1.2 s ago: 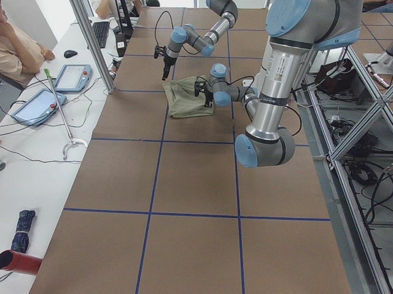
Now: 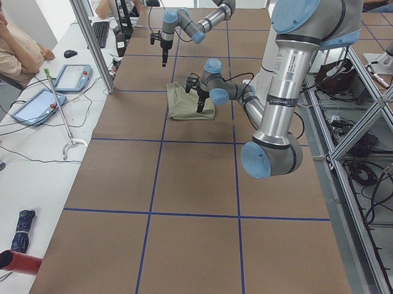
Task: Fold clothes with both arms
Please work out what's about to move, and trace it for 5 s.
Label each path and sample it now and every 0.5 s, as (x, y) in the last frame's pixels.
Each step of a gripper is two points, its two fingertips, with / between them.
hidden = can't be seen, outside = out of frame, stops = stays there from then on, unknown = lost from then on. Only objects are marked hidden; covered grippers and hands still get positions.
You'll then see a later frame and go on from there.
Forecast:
robot's left gripper: (198, 112)/(200, 101) (173, 131)/(181, 119) (163, 165)/(174, 151) (171, 194)/(178, 174) (183, 210)/(190, 188) (187, 216)/(193, 194) stops
robot's right gripper: (164, 67)/(164, 60) (163, 35)/(161, 29) (177, 16)/(174, 11) (191, 11)/(190, 6) (199, 7)/(199, 3) stops

